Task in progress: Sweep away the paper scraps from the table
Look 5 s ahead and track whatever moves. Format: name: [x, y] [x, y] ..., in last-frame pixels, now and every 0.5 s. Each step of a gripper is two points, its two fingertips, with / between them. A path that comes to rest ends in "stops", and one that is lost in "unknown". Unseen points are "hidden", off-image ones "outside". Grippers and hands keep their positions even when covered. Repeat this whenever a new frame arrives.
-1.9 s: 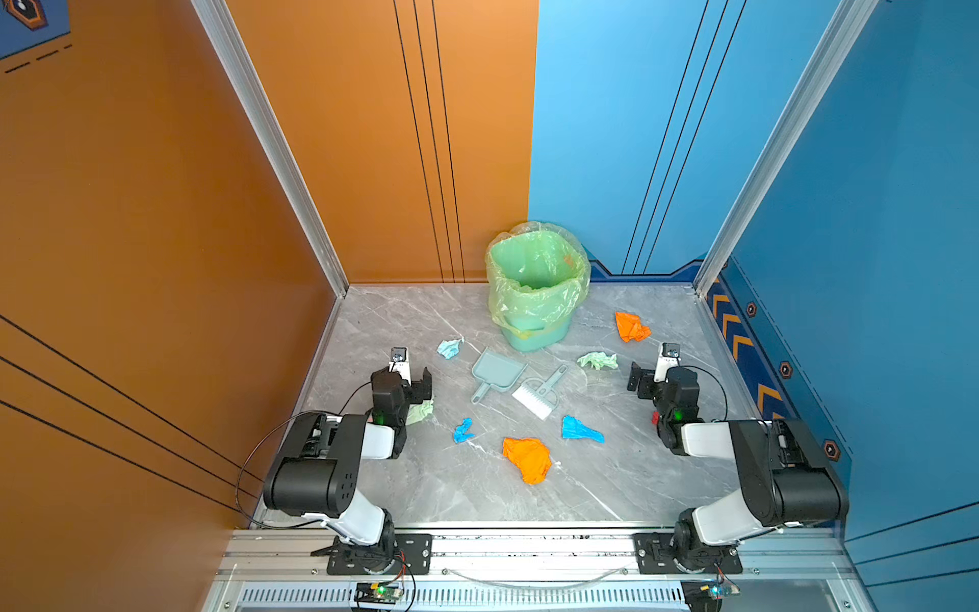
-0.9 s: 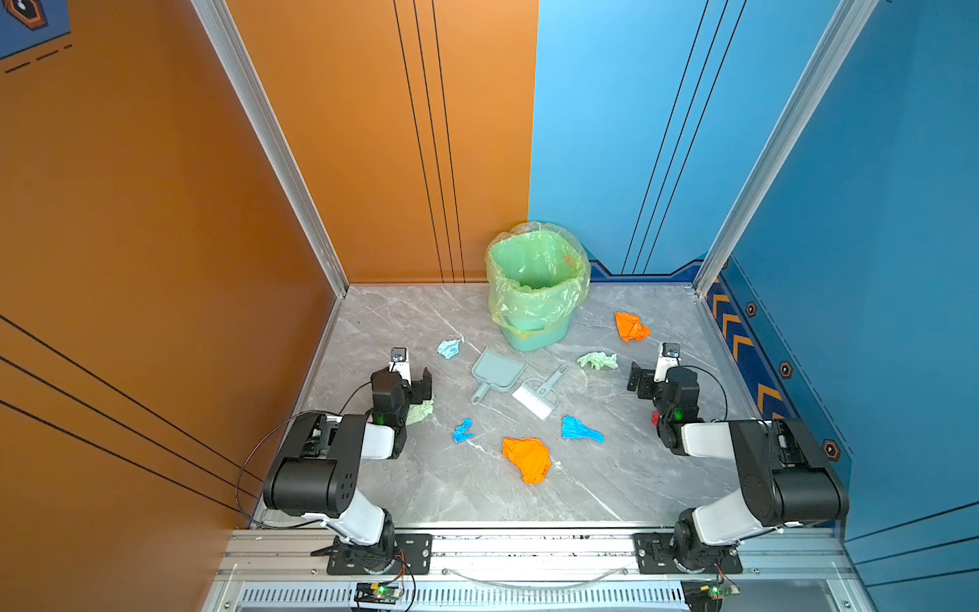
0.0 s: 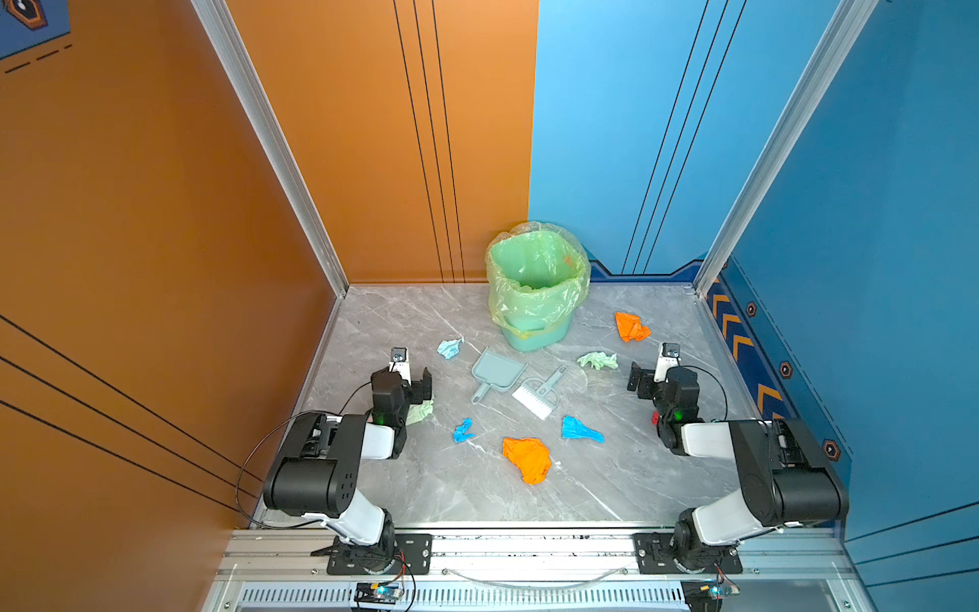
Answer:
robot's left gripper: [390, 370]/[426, 370] [390, 370]/[426, 370] [390, 367]/[425, 368] [410, 351]/[447, 358] [452, 362]/[487, 378] [485, 378]/[519, 400] [510, 379]/[540, 405] [517, 376]/[546, 402] [526, 380]/[550, 398] stops
robot's right gripper: [634, 364]/[672, 368] [635, 364]/[673, 368] [637, 361]/[675, 365] [629, 356]/[667, 359] [626, 364]/[664, 367] [623, 373]/[661, 378] [623, 376]/[661, 381] stops

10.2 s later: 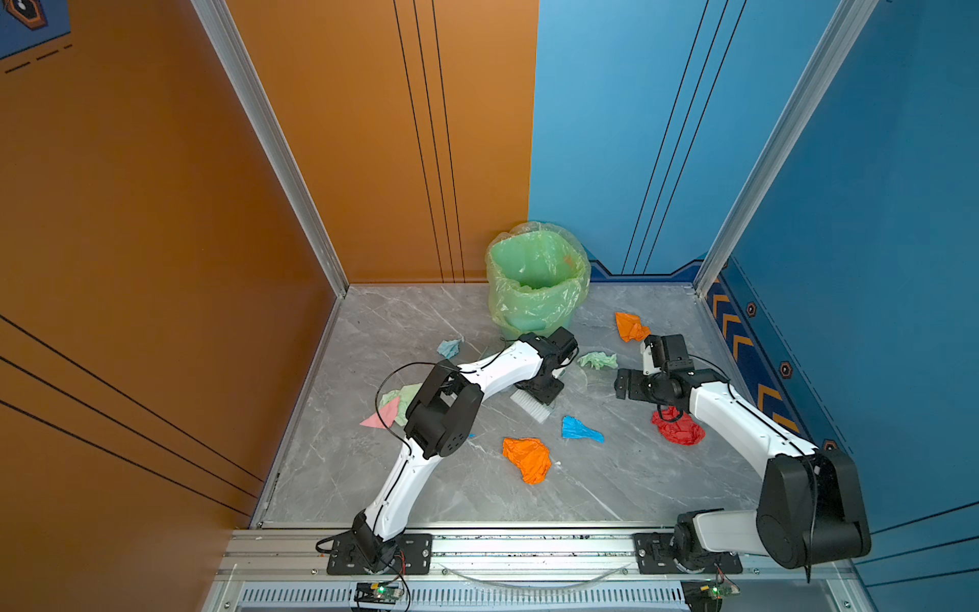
pale green hand brush: [538, 396] [537, 394] [534, 394] [532, 396] [534, 394] [539, 394] [547, 397] [555, 401] stops
robot's left gripper: [536, 392]/[544, 398] [536, 391]/[543, 396] [533, 392]/[540, 397] [532, 394]/[539, 400] [532, 390]/[539, 397] [540, 389]/[546, 395] [548, 400]/[554, 406] [557, 401]/[562, 408] [558, 404]/[562, 411] [558, 402]/[562, 408] [556, 396]/[559, 401]
robot's right gripper: [616, 385]/[653, 390] [611, 386]/[648, 391] [608, 388]/[643, 392] [602, 388]/[636, 391] [600, 389]/[633, 391] [590, 390]/[617, 385] [579, 384]/[598, 375] [574, 395]/[589, 384] [573, 399]/[584, 387] stops

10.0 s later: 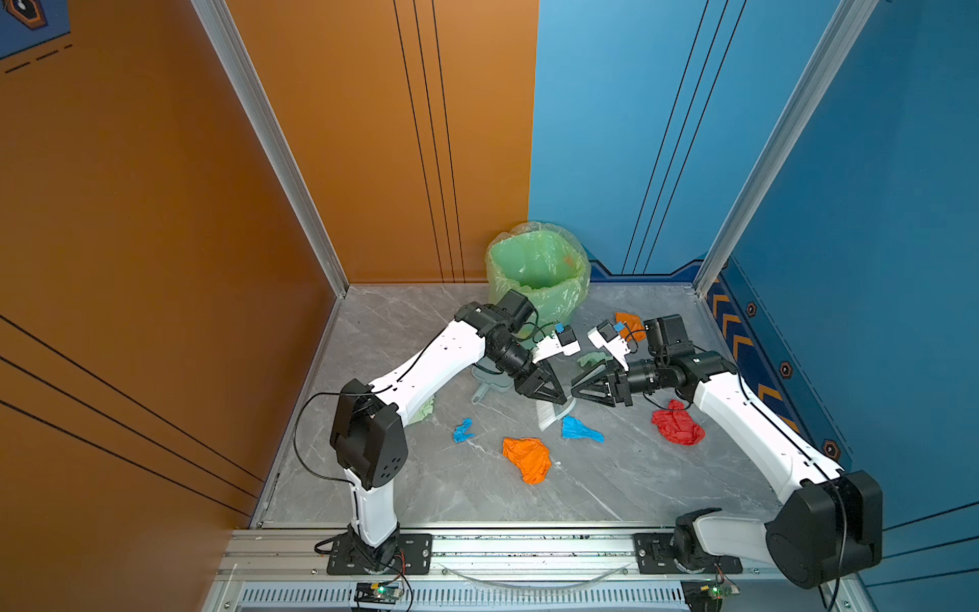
pale green hand brush: [566, 399] [564, 399] [563, 399] [563, 399] [563, 399] [563, 399] [565, 396] [584, 380] [615, 371] [624, 373] [624, 373]
robot's left gripper: [561, 395]/[564, 401] [560, 394]/[562, 399] [559, 395]/[561, 401] [559, 395]/[561, 401] [559, 395]/[561, 400] [557, 392]/[560, 399] [541, 378]/[546, 386] [479, 362]/[492, 368] [451, 383]/[467, 383] [461, 393]/[478, 395] [469, 390]/[488, 393]
robot's right gripper: [572, 393]/[573, 384] [572, 392]/[572, 384] [572, 391]/[572, 385] [572, 391]/[572, 386] [572, 390]/[572, 386] [570, 390]/[570, 386] [573, 390]/[574, 386] [595, 373]/[599, 370] [628, 370]/[635, 369] [637, 372]/[644, 372] [637, 374]/[644, 374]

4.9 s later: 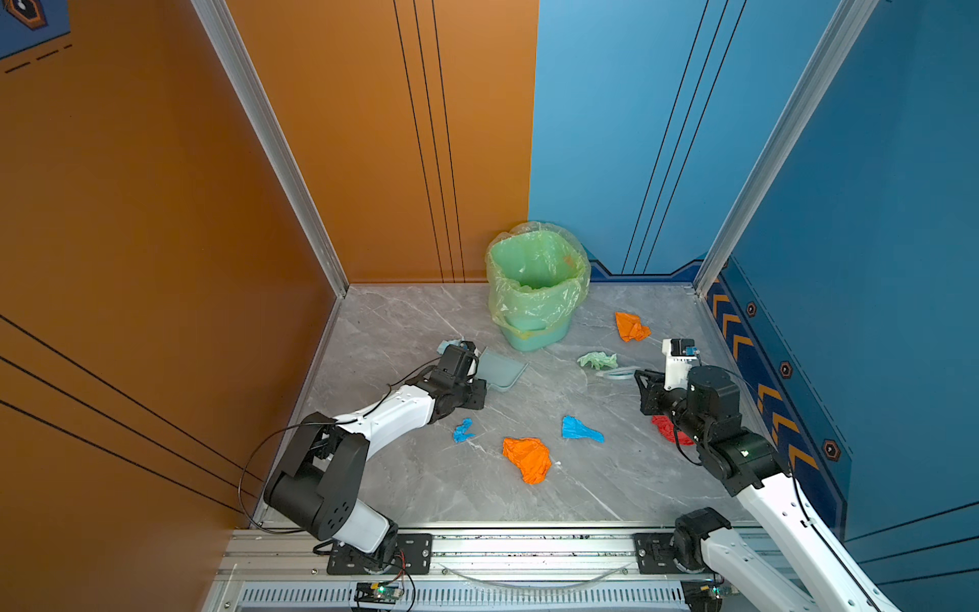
pale green hand brush: [624, 373] [626, 373] [626, 375] [626, 373] [626, 373] [626, 373] [626, 374] [626, 375] [621, 373] [609, 369] [597, 365]
pale green dustpan: [496, 372] [496, 372] [496, 372] [496, 372] [496, 372] [494, 371] [494, 369] [495, 369] [490, 371] [478, 376] [465, 381]
robot's left gripper: [467, 391]/[486, 393] [471, 391]/[491, 394] [472, 396]/[492, 399] [477, 390]/[496, 394] [478, 387]/[497, 392] [478, 387]/[497, 392] [479, 384]/[497, 389] [483, 385]/[496, 388] [486, 385]/[494, 387] [483, 386]/[490, 388] [466, 399]/[474, 401]

